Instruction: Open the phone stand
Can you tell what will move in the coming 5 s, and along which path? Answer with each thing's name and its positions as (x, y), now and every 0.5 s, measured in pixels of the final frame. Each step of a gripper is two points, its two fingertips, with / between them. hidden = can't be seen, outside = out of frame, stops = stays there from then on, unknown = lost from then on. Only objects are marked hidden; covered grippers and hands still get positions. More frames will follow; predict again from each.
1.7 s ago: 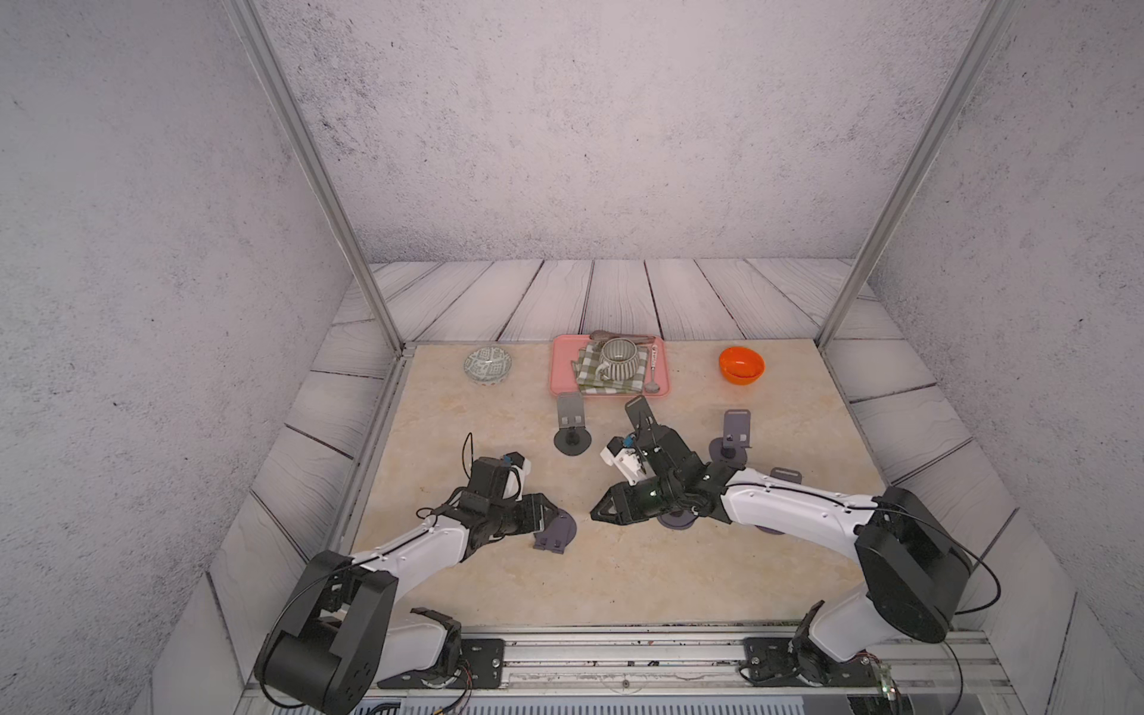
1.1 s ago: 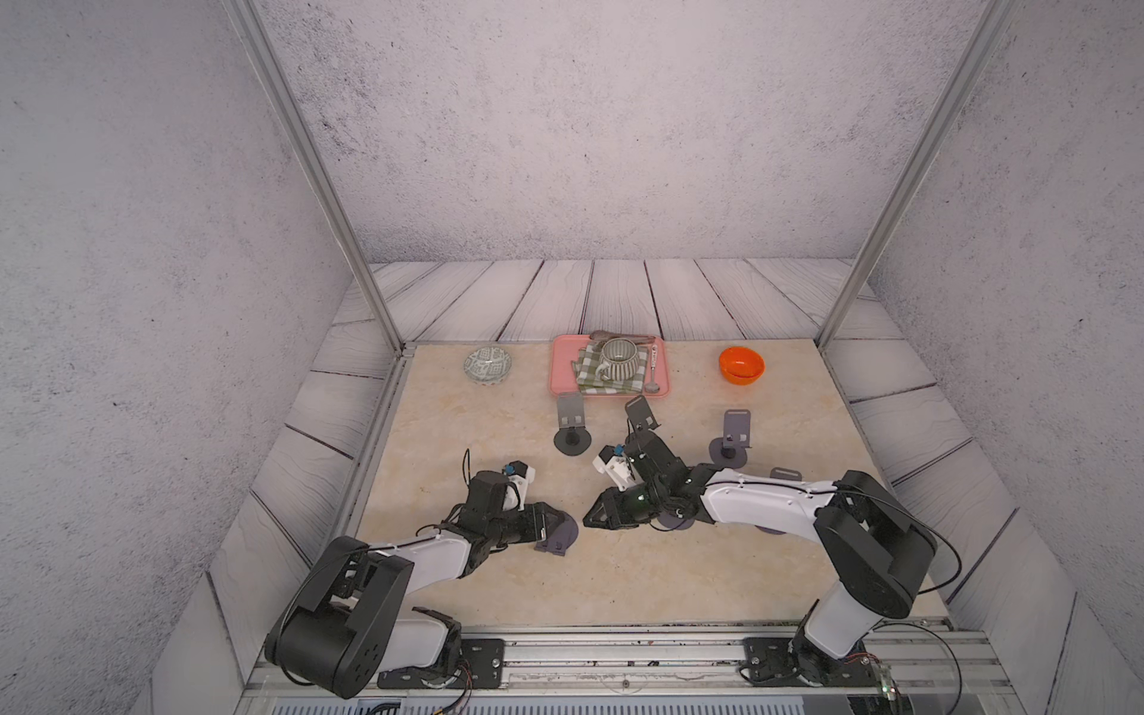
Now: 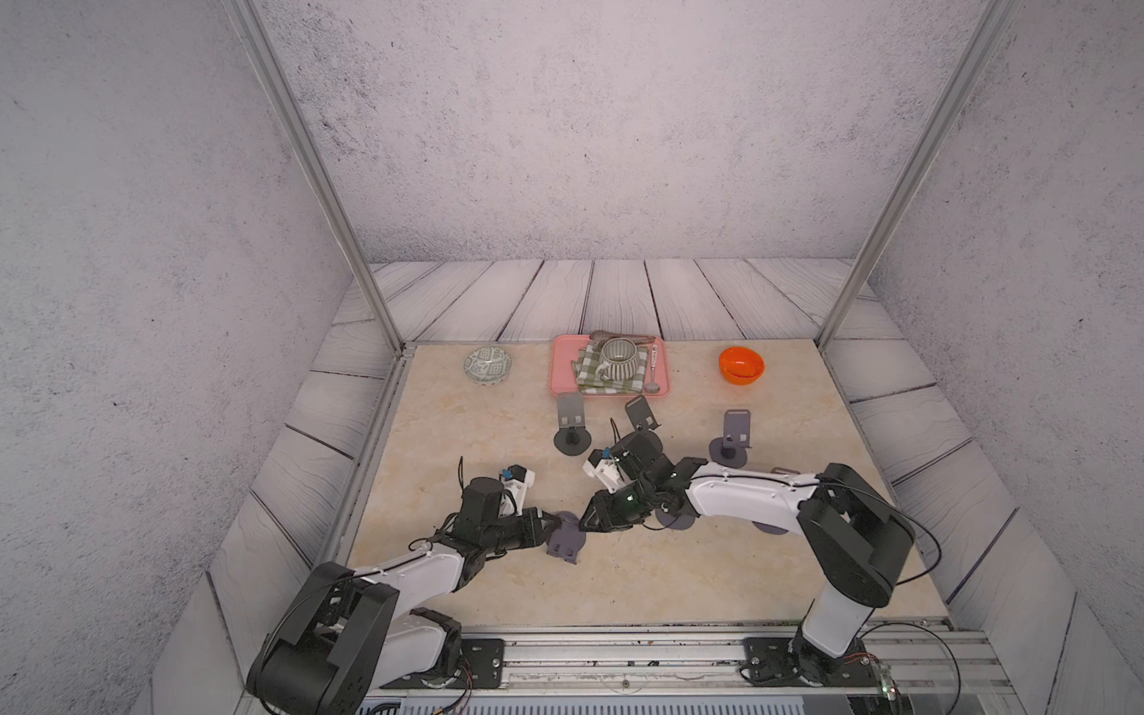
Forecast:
purple phone stand: (565, 536) (572, 508) (579, 481) (584, 483) (583, 484) (581, 480) (579, 478) (576, 476) (574, 465) (571, 397) (567, 425)
robot's left gripper: (559, 523)/(559, 523) (562, 475)/(562, 475) (569, 468)/(569, 468) (573, 468)/(573, 468) (571, 468)/(571, 468) (573, 465)/(573, 465) (568, 457)/(568, 457) (566, 462)/(566, 462) (573, 442)/(573, 442) (561, 365)/(561, 365) (564, 423)/(564, 423)
robot's right gripper: (579, 526)/(588, 525) (615, 486)/(626, 483) (610, 496)/(619, 494) (603, 499)/(610, 497) (601, 498)/(608, 496) (591, 495)/(597, 495) (591, 485)/(591, 485) (590, 491)/(590, 491) (574, 489)/(574, 489) (579, 519)/(579, 519) (604, 461)/(614, 458)

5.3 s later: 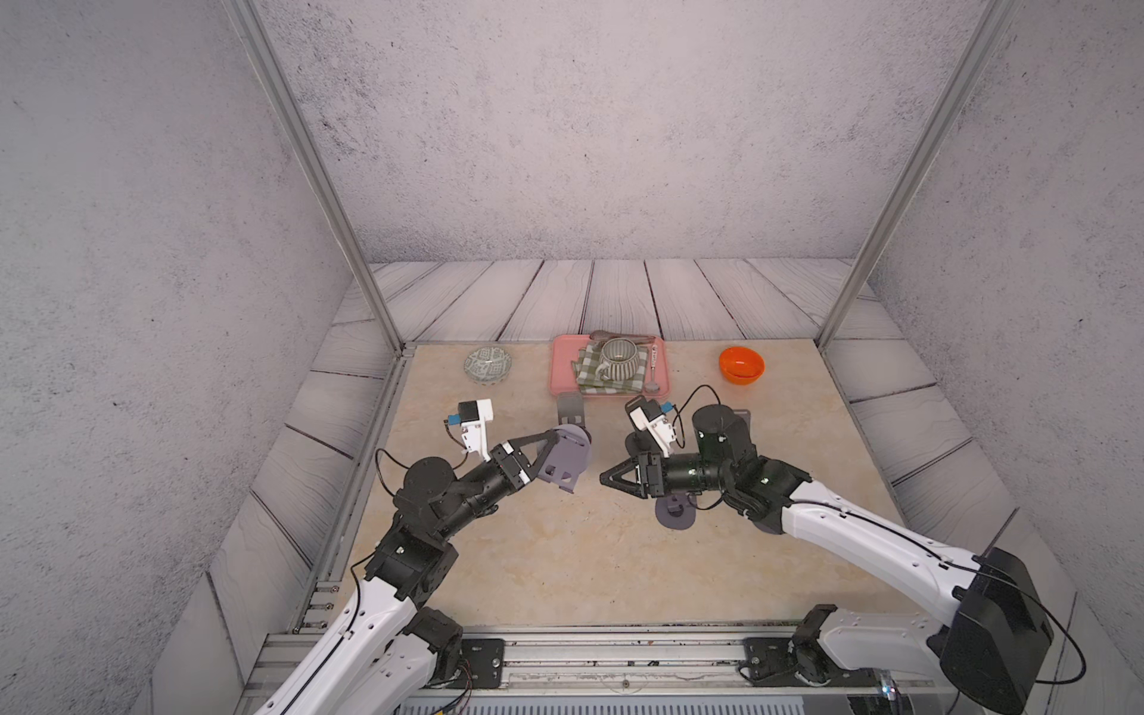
purple phone stand: (565, 458) (561, 461) (560, 461) (560, 461) (561, 467) (567, 474) (573, 482) (577, 485) (574, 472) (568, 463) (565, 464)
robot's left gripper: (554, 435)/(554, 435) (549, 439)/(549, 439) (549, 440)/(549, 440) (551, 441)/(551, 441) (551, 449)/(553, 448) (575, 469)/(579, 467) (579, 473)/(579, 473) (584, 455)/(584, 455) (575, 441)/(575, 441) (567, 429)/(567, 429) (548, 440)/(548, 440)
robot's right gripper: (602, 477)/(613, 476) (595, 466)/(603, 467) (582, 465)/(588, 467) (572, 460)/(575, 460) (577, 468)/(577, 468) (596, 485)/(596, 485) (593, 485)/(593, 485) (591, 481)/(591, 480) (585, 476)/(585, 476) (578, 467)/(578, 467) (570, 470)/(570, 470)

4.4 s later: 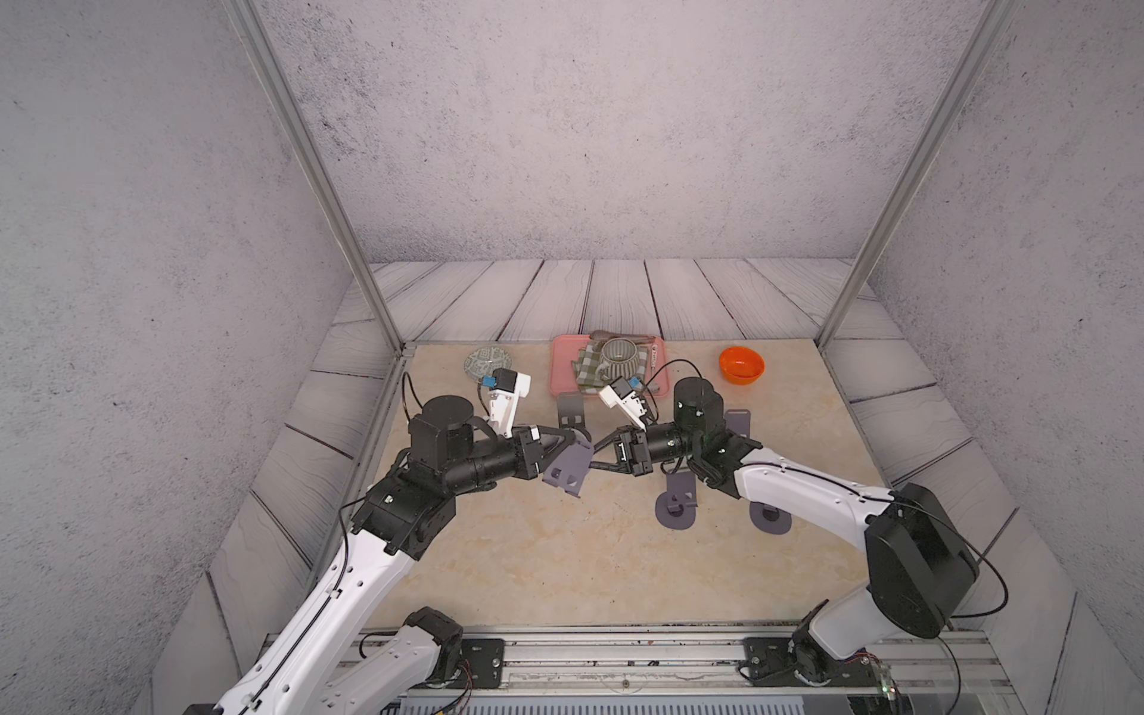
robot's left gripper: (569, 431)/(569, 431) (552, 433)/(552, 433) (521, 453)/(521, 453) (509, 411)/(512, 410) (542, 445)/(559, 448) (561, 450)/(573, 454) (567, 454)/(572, 456) (571, 456)/(571, 456) (572, 430)/(572, 430) (563, 419)/(563, 419) (554, 403)/(554, 403)

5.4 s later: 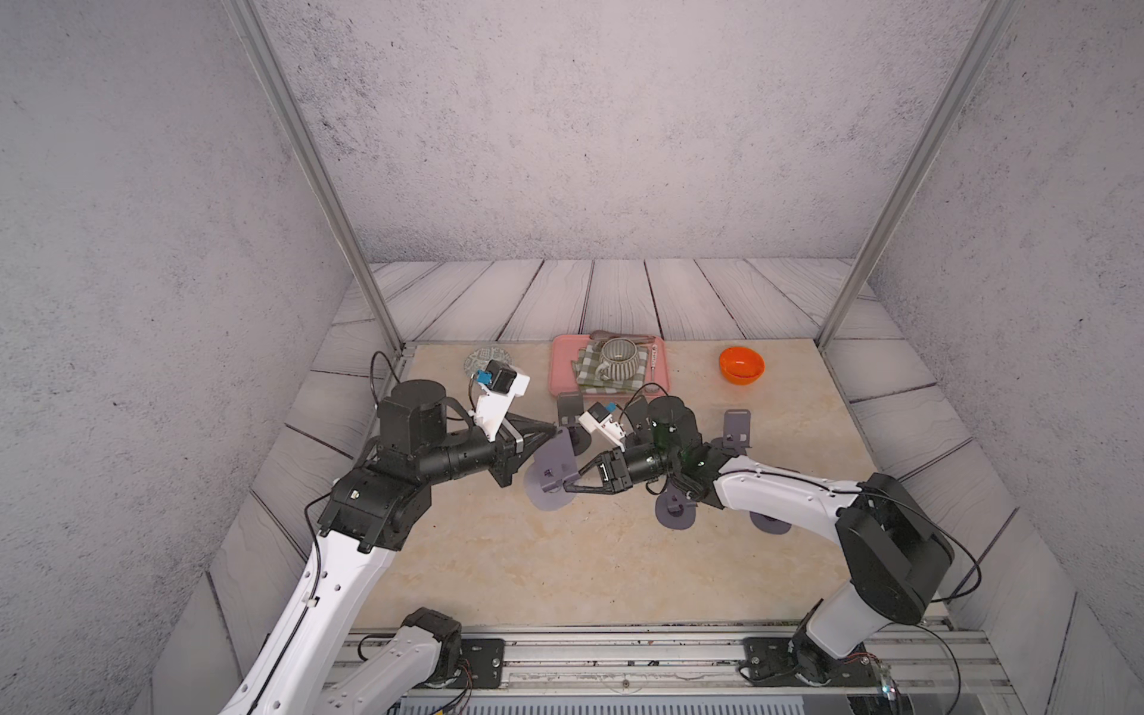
purple phone stand: (552, 470) (556, 480) (560, 482) (564, 484) (573, 488) (590, 491) (603, 493) stops
purple phone stand: (776, 502) (776, 502) (776, 502) (776, 502) (776, 502) (776, 502) (776, 502) (776, 502) (776, 502) (780, 487) (775, 476)
robot's left gripper: (555, 430)/(555, 430) (563, 454)/(565, 455) (569, 456)/(574, 461) (582, 456)/(582, 456) (591, 465)/(591, 465) (610, 469)/(610, 469) (609, 461)/(622, 466) (547, 396)/(576, 403) (448, 453)/(493, 446) (450, 446)/(492, 446) (445, 436)/(486, 435)
robot's right gripper: (565, 487)/(565, 487) (564, 491)/(564, 491) (571, 484)/(572, 485) (583, 473)/(584, 474) (645, 431)/(654, 433) (656, 432)/(667, 433) (661, 432)/(674, 433) (689, 426)/(710, 424) (750, 446)/(799, 453) (768, 446)/(812, 460) (750, 432)/(794, 436)

